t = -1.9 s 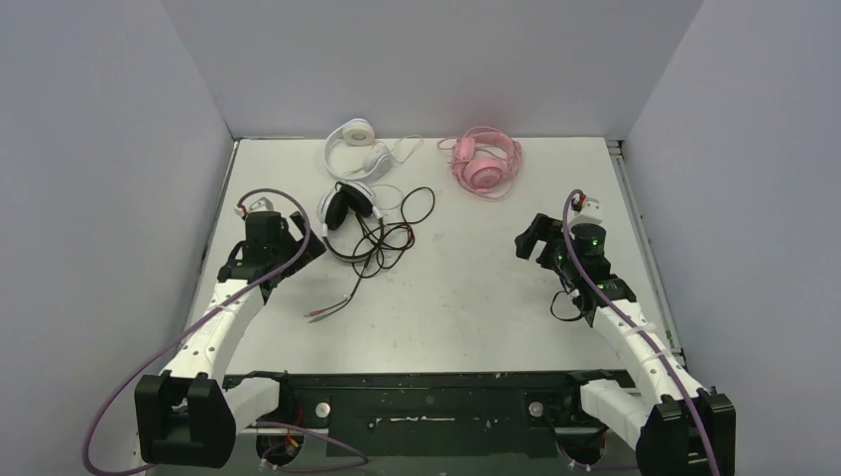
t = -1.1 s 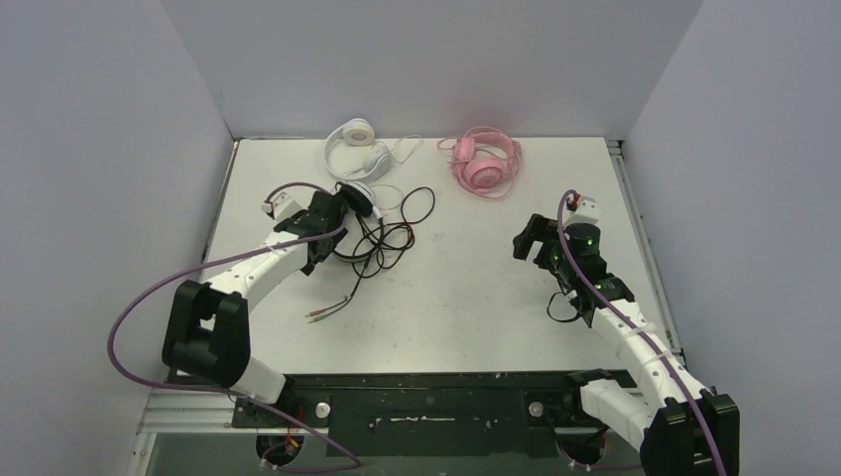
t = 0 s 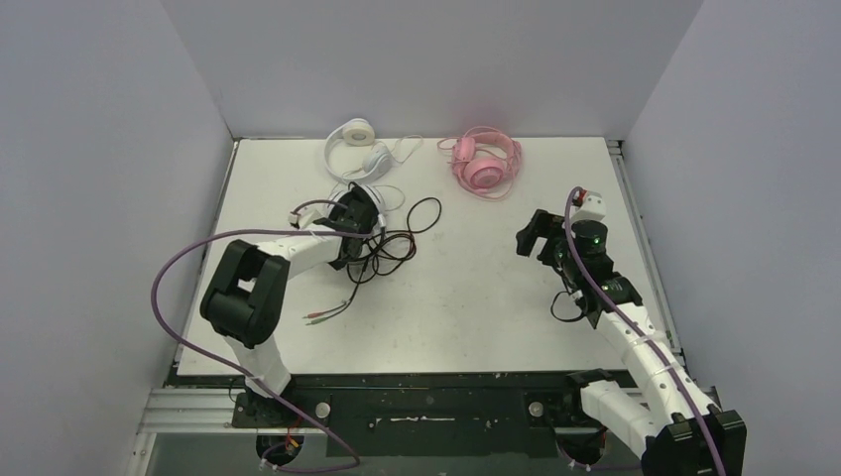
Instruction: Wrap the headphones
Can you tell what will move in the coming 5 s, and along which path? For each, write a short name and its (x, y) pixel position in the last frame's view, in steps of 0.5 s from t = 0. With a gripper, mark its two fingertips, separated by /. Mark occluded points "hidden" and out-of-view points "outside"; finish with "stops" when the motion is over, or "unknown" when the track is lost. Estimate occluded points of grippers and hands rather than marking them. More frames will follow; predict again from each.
black and white headphones: (356, 221) (348, 195) (347, 182) (355, 180) (373, 187) (386, 192) (390, 193) (386, 157) (391, 105) (377, 85) (370, 112)
robot's left gripper: (333, 257)/(334, 255) (303, 217)/(305, 215) (292, 208)/(294, 207) (303, 201)/(305, 200) (323, 205)/(325, 205) (345, 209)/(347, 209) (355, 213)/(358, 213) (335, 159)/(337, 159) (341, 120)/(343, 120) (307, 105)/(309, 104) (320, 149)/(322, 148)
robot's right gripper: (518, 235)/(556, 242) (521, 232)/(559, 239) (515, 235)/(552, 242) (510, 237)/(546, 243) (510, 239)/(546, 245) (512, 237)/(548, 242) (490, 239)/(521, 232) (444, 252)/(470, 233) (413, 233)/(438, 214) (478, 197)/(480, 197) (633, 48)/(666, 62)

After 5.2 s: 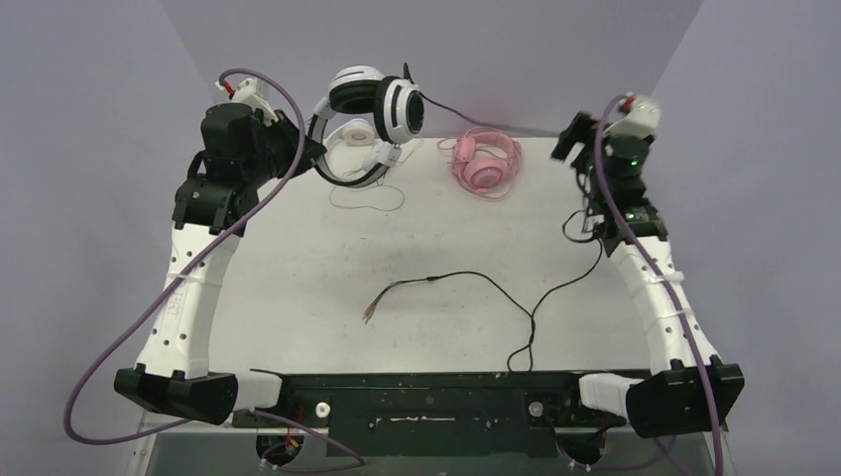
black and white headphones: (367, 122) (384, 172) (400, 232) (409, 253) (413, 253) (417, 251) (421, 247) (422, 245) (414, 241) (383, 223) (375, 194)
robot's left gripper: (322, 148)/(324, 147) (346, 193)/(348, 193) (361, 237)/(363, 237) (372, 237)/(374, 239) (375, 233)/(377, 235) (348, 215)/(387, 224) (351, 239)/(385, 238) (369, 235)/(384, 235) (373, 236)/(376, 236) (337, 221)/(339, 220) (327, 189)/(330, 188)
robot's right gripper: (562, 134)/(604, 146) (485, 222)/(521, 217) (423, 250)/(450, 221) (419, 247)/(447, 217) (425, 239)/(437, 226) (438, 234)/(452, 225) (439, 233)/(454, 224) (438, 234)/(452, 225) (429, 233)/(449, 219) (456, 221)/(493, 204) (448, 258)/(478, 239)

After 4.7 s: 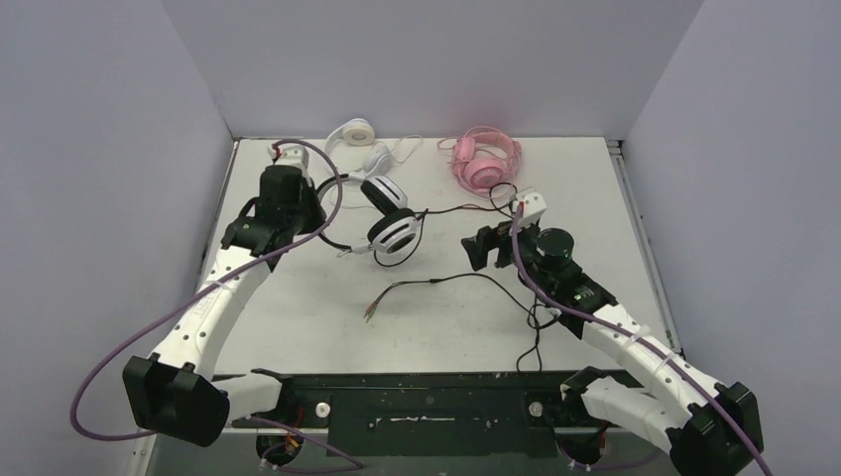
black and white headphones: (371, 216) (378, 187) (384, 207) (392, 226) (380, 181) (367, 136) (351, 142) (367, 200) (370, 230) (372, 240) (381, 247)
robot's left gripper: (322, 214)/(325, 213) (333, 181)/(335, 180) (343, 180)/(345, 180) (366, 213)/(368, 213) (387, 174)/(388, 173) (379, 150)/(379, 149) (323, 158)/(324, 156) (314, 204)/(316, 204) (318, 223)/(321, 223) (320, 227)/(322, 227) (324, 233)/(327, 234)
robot's right gripper: (462, 240)/(498, 224) (431, 256)/(459, 232) (444, 215)/(447, 212) (466, 184)/(471, 182) (416, 219)/(428, 208) (390, 248)/(398, 237) (366, 301)/(368, 298) (374, 269)/(376, 267) (402, 269)/(404, 267) (395, 260)/(397, 258) (394, 249)/(397, 246)

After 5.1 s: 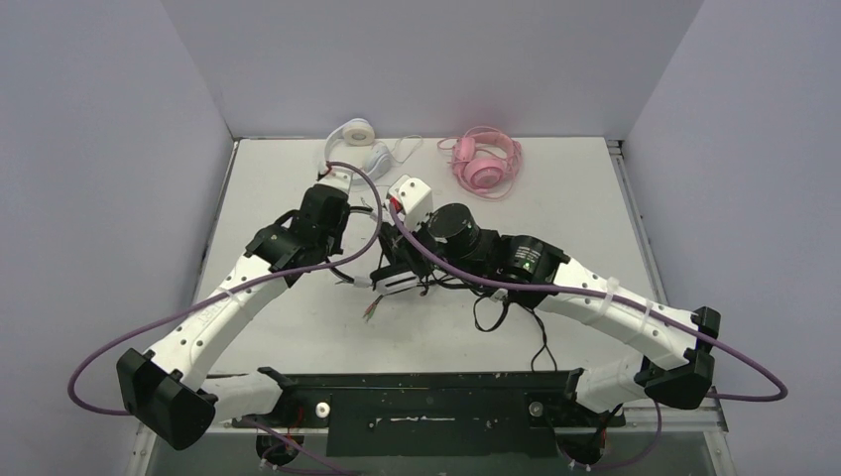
black and white headphones: (382, 249) (385, 264) (396, 252) (408, 240) (413, 211) (397, 179) (375, 162) (376, 179) (384, 208) (394, 239) (402, 251)
robot's left gripper: (326, 234)/(329, 235) (338, 245)/(340, 245) (354, 253)/(356, 254) (370, 235)/(373, 236) (383, 207)/(386, 207) (372, 173)/(374, 172) (329, 162)/(332, 161) (307, 179)/(310, 179) (326, 191)/(329, 191) (349, 214)/(352, 215) (365, 226)/(368, 227)
robot's right gripper: (395, 247)/(398, 244) (424, 219)/(427, 216) (424, 218)/(429, 214) (428, 233)/(439, 221) (412, 218)/(420, 208) (402, 233)/(404, 230) (383, 280)/(383, 275) (366, 271)/(367, 266) (396, 207)/(397, 205) (424, 215)/(427, 212) (435, 224)/(443, 216)

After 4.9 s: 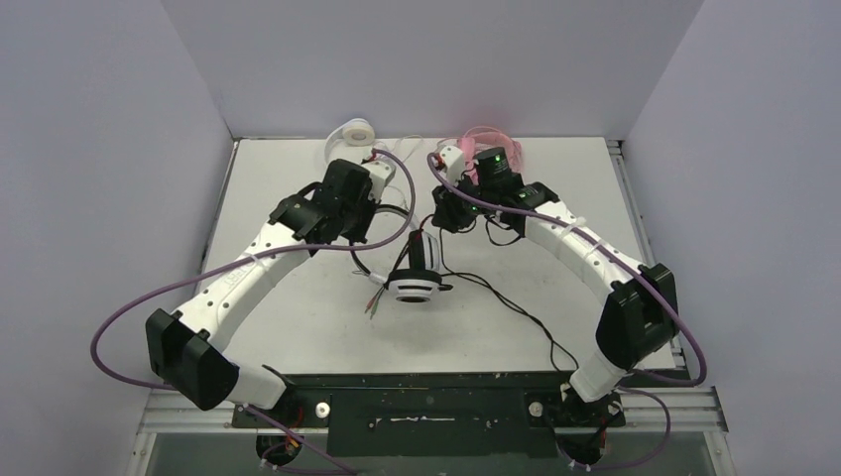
black and white headphones: (399, 254) (420, 229) (408, 183) (395, 159) (381, 169) (366, 180) (365, 211) (380, 246) (394, 254) (404, 239) (411, 218)
robot's left gripper: (363, 226)/(365, 227) (382, 210)/(385, 211) (392, 188)/(394, 187) (352, 148)/(353, 146) (293, 133)/(295, 131) (281, 172)/(283, 171) (307, 205)/(310, 205) (333, 220)/(336, 220) (351, 234)/(353, 235) (366, 225)/(369, 225) (373, 200)/(376, 200)
robot's right gripper: (433, 222)/(441, 213) (438, 228)/(451, 214) (434, 230)/(444, 218) (422, 254)/(423, 252) (401, 303)/(401, 301) (386, 281)/(386, 279) (398, 227)/(399, 223) (419, 204)/(421, 201) (431, 191)/(433, 188) (432, 215)/(437, 211) (423, 210)/(435, 197)

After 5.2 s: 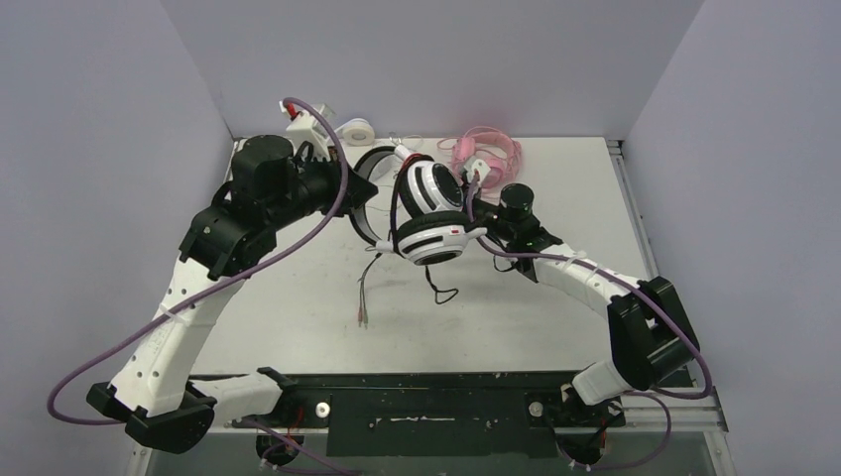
black and white headphones: (413, 206) (417, 191) (421, 183) (412, 146) (356, 85) (228, 43) (211, 59) (222, 72) (299, 95) (376, 118) (386, 128)
robot's left gripper: (374, 187)/(376, 187) (377, 174)/(380, 174) (386, 170)/(388, 170) (388, 145)/(390, 144) (310, 76)/(312, 75) (197, 71)/(198, 69) (175, 93)/(176, 90) (175, 107)/(177, 105) (274, 116)/(276, 114) (343, 123)/(345, 122) (354, 130)/(355, 129)
robot's right gripper: (420, 219)/(432, 203) (416, 249)/(427, 225) (401, 231)/(408, 204) (390, 226)/(390, 223) (409, 250)/(411, 248) (442, 253)/(444, 251) (526, 223)/(529, 224) (543, 221)/(583, 236) (456, 220)/(491, 202) (420, 207)/(445, 176) (398, 194)/(408, 177)

